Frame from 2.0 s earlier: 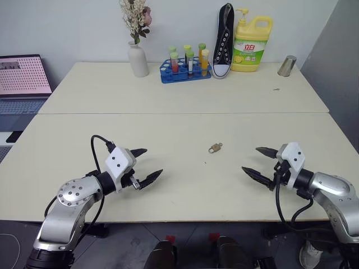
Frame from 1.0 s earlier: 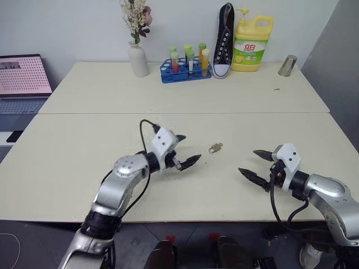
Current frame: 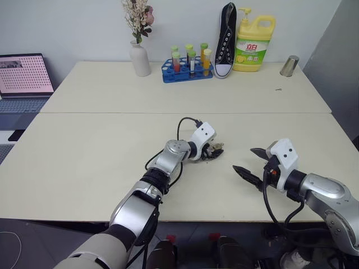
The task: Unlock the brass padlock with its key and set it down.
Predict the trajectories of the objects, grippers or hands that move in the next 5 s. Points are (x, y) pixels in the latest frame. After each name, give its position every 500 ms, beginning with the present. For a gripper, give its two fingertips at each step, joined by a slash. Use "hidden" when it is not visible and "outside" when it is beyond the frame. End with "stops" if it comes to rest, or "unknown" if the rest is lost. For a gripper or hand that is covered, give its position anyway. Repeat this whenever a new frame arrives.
brass padlock: (215, 148) (213, 148) (199, 158) (191, 160) (189, 161) (189, 163) (189, 164) stops
small metal key: (221, 145) (219, 146) (208, 156) (201, 160) (198, 161) (198, 163) (198, 165) (198, 166) stops
left gripper: (215, 141)/(224, 150) (214, 144)/(219, 150) (205, 151)/(206, 162) (198, 154)/(197, 164) (195, 155)/(195, 165) (196, 157)/(195, 166) (196, 159)/(195, 167) (196, 160)/(195, 168) (196, 161)/(195, 169) stops
right gripper: (250, 149)/(232, 165) (249, 147)/(232, 164) (232, 149)/(218, 171) (210, 155)/(201, 176) (200, 157)/(194, 169) (197, 162)/(197, 166) (197, 164)/(197, 166) (196, 165)/(196, 167) (196, 165)/(195, 168) (201, 159)/(195, 172) (196, 159)/(189, 174)

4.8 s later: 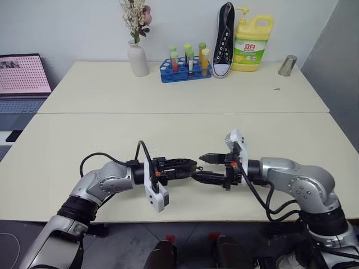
brass padlock: (189, 167) (189, 166) (188, 166) (188, 163) (194, 159) (193, 160) (192, 161) (192, 162) (192, 162) (191, 164) (191, 165)
left gripper: (197, 163)/(196, 171) (198, 162)/(196, 171) (197, 160)/(196, 173) (191, 154)/(192, 180) (172, 135)/(175, 141) (179, 146)/(180, 151) (186, 157)/(186, 161) (188, 161)/(188, 164) (188, 163)/(188, 166) (178, 162)/(179, 177) (169, 162)/(172, 189)
right gripper: (199, 158)/(190, 175) (192, 161)/(188, 172) (188, 163)/(187, 169) (190, 160)/(188, 166) (196, 156)/(196, 163) (195, 158)/(195, 164) (193, 159)/(193, 165) (193, 160)/(193, 166) (193, 160)/(193, 166) (193, 164)/(193, 170) (191, 165)/(191, 171)

